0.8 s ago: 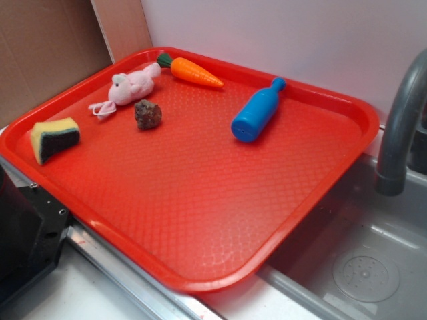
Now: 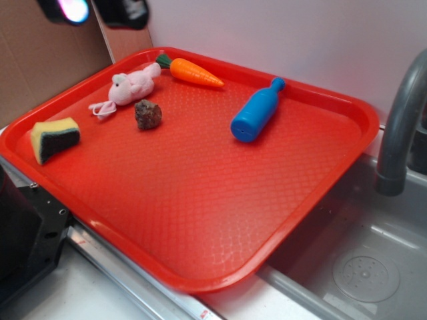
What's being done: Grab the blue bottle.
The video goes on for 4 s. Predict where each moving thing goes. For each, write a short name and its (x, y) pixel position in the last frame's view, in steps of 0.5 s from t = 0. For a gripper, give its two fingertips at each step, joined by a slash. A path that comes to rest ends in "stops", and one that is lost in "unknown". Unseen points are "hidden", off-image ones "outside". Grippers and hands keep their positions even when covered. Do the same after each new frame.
blue bottle: (258, 111) (258, 111) (258, 111) (257, 111) (252, 109) (248, 103) (183, 66) (118, 29) (116, 10)
black robot gripper: (68, 21)/(125, 25) (106, 40)/(166, 41) (148, 65)/(209, 66) (192, 98)/(251, 101) (222, 115)/(274, 118) (221, 112)/(273, 111) (159, 75)/(205, 76) (98, 37)/(136, 40) (97, 18)/(135, 22)

